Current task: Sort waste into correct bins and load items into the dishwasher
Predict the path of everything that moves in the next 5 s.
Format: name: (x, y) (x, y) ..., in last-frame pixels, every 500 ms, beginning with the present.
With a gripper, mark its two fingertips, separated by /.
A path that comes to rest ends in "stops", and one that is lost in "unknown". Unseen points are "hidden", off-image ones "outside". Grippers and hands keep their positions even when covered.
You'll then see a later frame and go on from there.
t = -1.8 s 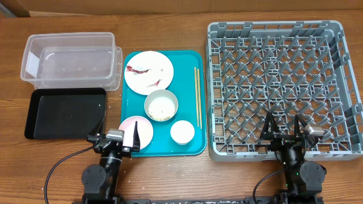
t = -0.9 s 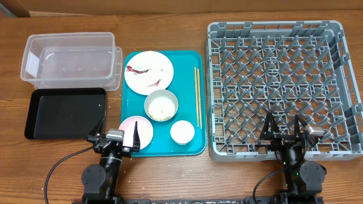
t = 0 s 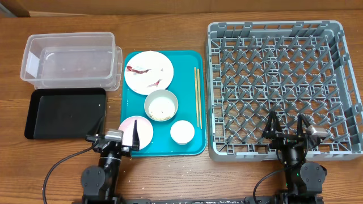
crumpled white napkin with red scrap: (146, 75) (146, 75) (146, 75) (146, 75) (146, 75) (146, 75) (146, 75) (141, 48) (104, 45) (90, 61) (91, 65)
robot's left gripper: (103, 116)/(135, 120) (93, 110)/(129, 114) (96, 69)/(132, 82) (118, 39)/(149, 52) (138, 52)/(162, 55) (136, 72)/(161, 68) (145, 77)/(155, 76) (144, 56)/(144, 56) (85, 53)/(86, 53) (73, 60)/(95, 51) (98, 42)/(120, 37)
robot's right gripper: (273, 112)/(300, 115) (278, 109)/(307, 110) (285, 106)/(318, 107) (282, 75)/(315, 80) (257, 75)/(283, 79) (256, 76)/(282, 80) (256, 77)/(282, 81) (256, 78)/(282, 82) (256, 78)/(282, 83) (255, 79)/(281, 84) (255, 81)/(281, 86)

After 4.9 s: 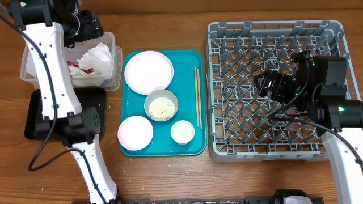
grey bowl: (161, 105) (161, 105) (161, 105) (161, 105) (152, 97) (126, 89) (92, 99) (69, 96) (65, 93) (92, 81) (143, 87)
white rice: (162, 108) (162, 108) (162, 108) (162, 108) (152, 100) (123, 91) (86, 107) (68, 119) stops
robot's left gripper: (85, 39)/(107, 32) (142, 89)/(160, 88) (171, 98)/(185, 100) (175, 107)/(179, 107) (176, 100)/(176, 100) (136, 90)/(136, 90) (94, 93)/(94, 93) (57, 89)/(57, 89) (52, 84)/(52, 84) (81, 76)/(81, 76) (164, 87)/(164, 87)

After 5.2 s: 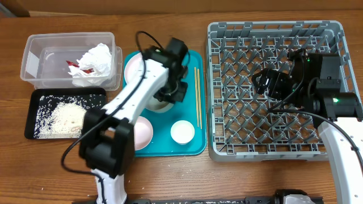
grey bowl: (159, 97) (164, 104) stops
white cup: (182, 132) (182, 132) (182, 132) (182, 132) (190, 116) (189, 78) (186, 59) (186, 60) (190, 64) (212, 80) (236, 131)
robot's left gripper: (174, 101)/(174, 101) (169, 102)/(184, 106) (165, 116)/(178, 120) (171, 128)/(178, 130) (181, 125)/(181, 125) (175, 65)/(175, 65) (175, 61)/(175, 61) (178, 62)/(178, 61) (178, 63)/(178, 61) (149, 76)/(157, 75) (139, 76)/(148, 75)
robot's right gripper: (253, 80)/(279, 85) (253, 78)/(279, 83) (253, 79)/(279, 84) (253, 79)/(279, 85) (253, 80)/(278, 85) (225, 57)/(238, 53) (196, 62)/(200, 49) (190, 63)/(193, 55) (190, 66)/(193, 58) (215, 81)/(226, 83) (232, 127)/(252, 129)

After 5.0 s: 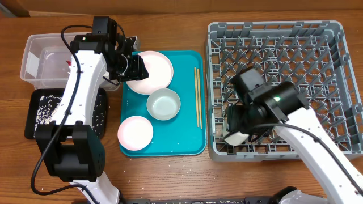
grey bowl: (164, 104) (164, 104) (164, 104) (164, 104) (166, 102) (190, 50) (250, 17) (243, 18) (244, 23) (239, 30) (236, 34)
white cup: (236, 131) (227, 142) stops
robot's left gripper: (139, 76)/(148, 75) (139, 77)/(147, 76) (140, 76)/(145, 75) (100, 49)/(119, 48) (87, 49)/(119, 48) stops
robot's right gripper: (232, 127)/(252, 129) (219, 132)/(248, 132) (189, 82)/(211, 83) (175, 105)/(187, 104) (182, 109)/(183, 109) (218, 50)/(218, 50) (262, 25)/(263, 25) (255, 23)/(255, 23) (252, 30)/(252, 30) (259, 34)/(259, 34) (244, 38)/(244, 38)

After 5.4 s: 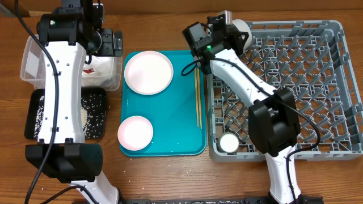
grey bowl: (238, 35) (233, 39) (224, 59) (223, 59) (223, 60) (222, 60) hidden hidden (222, 60) stops
small pink bowl: (136, 133) (136, 133) (136, 133) (136, 133) (136, 133) (147, 118) (176, 78) (219, 54) (281, 52) (263, 67) (246, 77)
robot's right gripper: (249, 37)/(249, 37) (237, 45)/(245, 42) (212, 57)/(231, 46) (166, 77)/(188, 67) (150, 121)/(163, 115) (154, 127)/(158, 125) (175, 120)/(175, 120) (264, 43)/(264, 43) (291, 53)/(292, 53) (281, 70)/(281, 70) (253, 74)/(253, 74)

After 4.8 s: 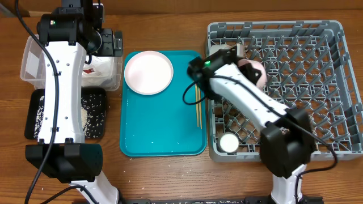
small pink bowl: (251, 76) (239, 79) (227, 95) (225, 101) stops
pale pink plate: (149, 73) (149, 73) (149, 73) (149, 73) (149, 73) (151, 77) (179, 64) (238, 24) (275, 32) (264, 46) (258, 52)
robot's right gripper: (261, 74)/(262, 74) (249, 78)/(249, 78) (216, 91)/(234, 77) (173, 57)/(200, 58) (166, 72)/(177, 74) (174, 87)/(177, 88) (193, 69)/(193, 69) (283, 26)/(283, 26) (290, 38)/(290, 38) (281, 43)/(281, 43) (261, 47)/(289, 44)

